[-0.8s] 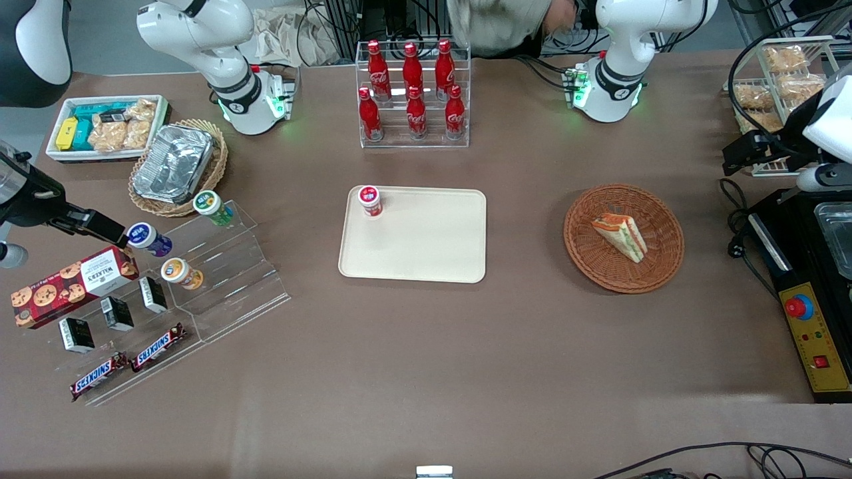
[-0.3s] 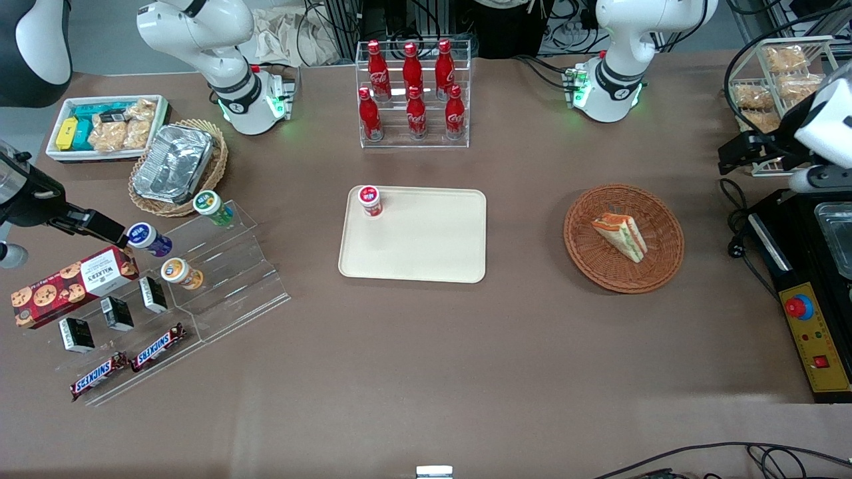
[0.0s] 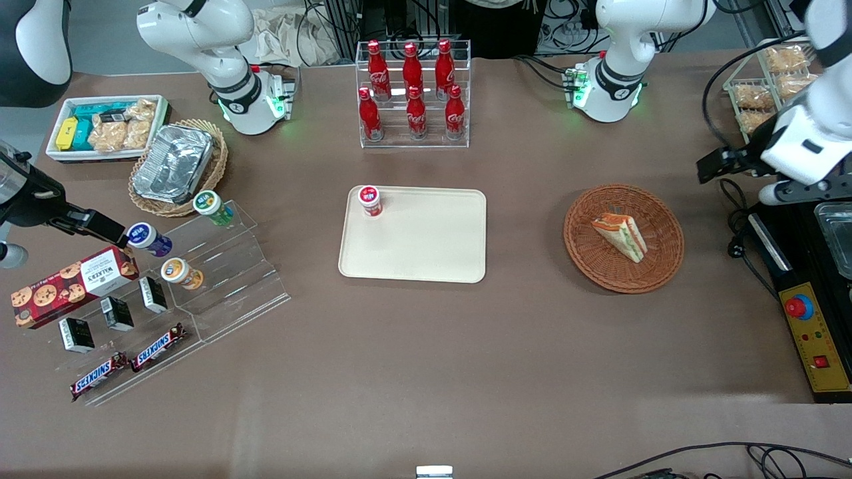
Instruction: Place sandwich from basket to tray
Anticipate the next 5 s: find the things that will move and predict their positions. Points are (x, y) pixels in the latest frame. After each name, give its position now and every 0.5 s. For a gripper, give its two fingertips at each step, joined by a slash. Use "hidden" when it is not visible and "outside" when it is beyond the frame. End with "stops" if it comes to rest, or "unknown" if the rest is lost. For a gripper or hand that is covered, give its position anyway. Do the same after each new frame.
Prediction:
wrapped triangular sandwich: (620, 237) (620, 237) (620, 237) (620, 237) (620, 237) (620, 237) (620, 237) (620, 237) (625, 236) (655, 220) (675, 195)
gripper: (702, 179)/(753, 172) (659, 190)/(696, 174) (628, 224)/(652, 200) (615, 244)/(637, 220) (612, 245)/(633, 222) (619, 247)/(641, 223) (616, 241)/(637, 217) (614, 242)/(634, 219) (622, 237)/(628, 229) (653, 222)/(657, 217) (683, 187)/(688, 182)

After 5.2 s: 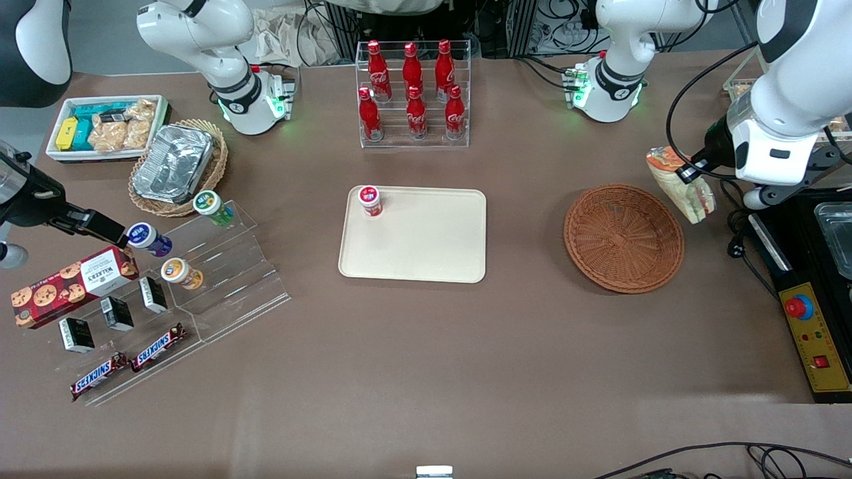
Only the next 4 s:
wrapped triangular sandwich: (682, 184) (650, 184) (574, 188) (533, 206) (493, 224) (458, 239) stops
gripper: (683, 179)/(689, 175) (650, 176)/(656, 173) (564, 167)/(570, 165) (494, 181)/(501, 181) (448, 213)/(454, 214) (453, 226)/(458, 227) (450, 227)/(462, 229) (468, 225)/(506, 229) (550, 202)/(596, 205)

